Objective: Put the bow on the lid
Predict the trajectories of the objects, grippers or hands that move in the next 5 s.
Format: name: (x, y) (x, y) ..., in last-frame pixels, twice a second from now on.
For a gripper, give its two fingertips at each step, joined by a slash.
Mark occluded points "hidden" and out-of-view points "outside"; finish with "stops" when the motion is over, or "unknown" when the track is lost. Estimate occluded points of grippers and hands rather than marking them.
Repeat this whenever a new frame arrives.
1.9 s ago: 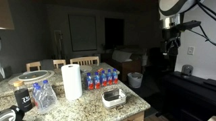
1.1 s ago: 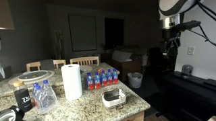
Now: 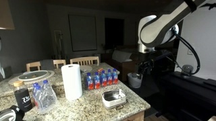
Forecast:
white rectangular metal bowl: (114, 98) (114, 98) (114, 98) (114, 98) (114, 98) (113, 97) (111, 96) (109, 94) (103, 93) (87, 101) hidden
gripper: (149, 74)/(140, 78) (148, 76)/(139, 81) (141, 78)/(132, 82) (135, 86)/(127, 91) (132, 91)/(124, 96) (128, 93)/(120, 97) (124, 95)/(120, 96) (121, 92)/(120, 92) (116, 89)/(115, 90) (103, 95)/(102, 95) (83, 117)/(81, 117)

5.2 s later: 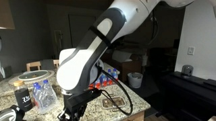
clear lid with white rim: (113, 103) (113, 103) (113, 103) (113, 103) (113, 103) (113, 103) (113, 103) (113, 103) (116, 103) (115, 103) (106, 106)
gripper: outside outside outside outside (75, 113)/outside (98, 92)/(85, 95) (119, 90)/(108, 92) (130, 94)/(120, 97) (132, 103)/(123, 106) (130, 104)/(126, 105) (119, 103)/(118, 103)

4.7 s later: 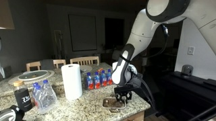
clear lid with white rim: (114, 103) (102, 107) (89, 112) (78, 115) (79, 116) (75, 115) (74, 115) (74, 115) (74, 115) hidden hidden
gripper: (127, 104)/(125, 104) (116, 104)/(115, 104) (105, 107)/(104, 108) (91, 107)/(89, 108) (94, 112)/(93, 113) (94, 109)/(90, 111) (88, 98)/(77, 102) (76, 115)/outside outside outside outside

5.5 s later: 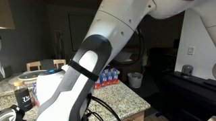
white rectangular metal bowl: hidden hidden hidden hidden hidden hidden (58, 116) (67, 114) (76, 112) (74, 113) (73, 113)
gripper: outside outside outside outside outside outside (83, 108)/(81, 109) (95, 109)/(94, 109) (92, 110)/(91, 110) (91, 112)/(89, 111) (89, 112)/(88, 112)

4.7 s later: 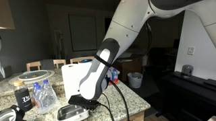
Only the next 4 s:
gripper: (90, 113)/(88, 113) (90, 111)/(88, 110) (90, 112)/(89, 112) (88, 114)/(86, 113) (91, 115)/(83, 114) (86, 104)/(74, 100) (78, 90)/(62, 88) (98, 76)/(83, 80) (114, 76)/(101, 82)

